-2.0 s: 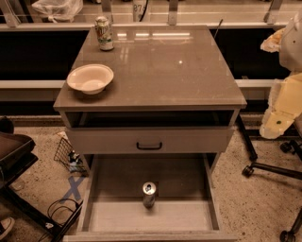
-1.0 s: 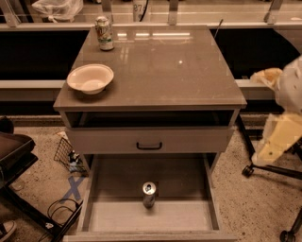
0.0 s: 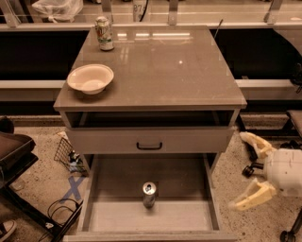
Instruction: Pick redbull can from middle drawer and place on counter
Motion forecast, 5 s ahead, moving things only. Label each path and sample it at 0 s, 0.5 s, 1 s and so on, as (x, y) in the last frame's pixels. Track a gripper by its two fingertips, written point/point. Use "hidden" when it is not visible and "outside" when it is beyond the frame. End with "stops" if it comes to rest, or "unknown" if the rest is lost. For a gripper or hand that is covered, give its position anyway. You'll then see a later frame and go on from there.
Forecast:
robot gripper: (241, 135)/(230, 207) (234, 137)/(226, 209) (228, 139)/(221, 211) (210, 145)/(206, 212) (191, 151)/(190, 212) (178, 157)/(177, 214) (174, 164)/(170, 218) (169, 166)/(164, 219) (159, 170)/(155, 215) (151, 175)/(147, 208) (152, 176)/(148, 203)

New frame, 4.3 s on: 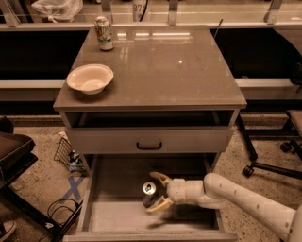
redbull can: (149, 195) (153, 193) (157, 191) (163, 184) (173, 167) (183, 150) (194, 136) (209, 129) (216, 120) (214, 99) (213, 79)
robot gripper: (151, 174)/(147, 210) (152, 176)/(148, 204) (153, 177)/(149, 199) (157, 173)/(152, 189) (166, 155)/(162, 170) (175, 138)/(171, 152) (185, 123)/(182, 136) (199, 115)/(195, 129) (206, 106)/(201, 119) (206, 85)/(200, 96) (206, 64)/(199, 74)

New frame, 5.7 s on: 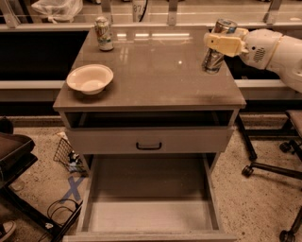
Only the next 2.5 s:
redbull can: (219, 46) (200, 47) (187, 50) (181, 54) stops
robot gripper: (211, 33)/(205, 39) (194, 35)/(188, 41) (182, 40)/(176, 46) (175, 44)/(169, 50) stops

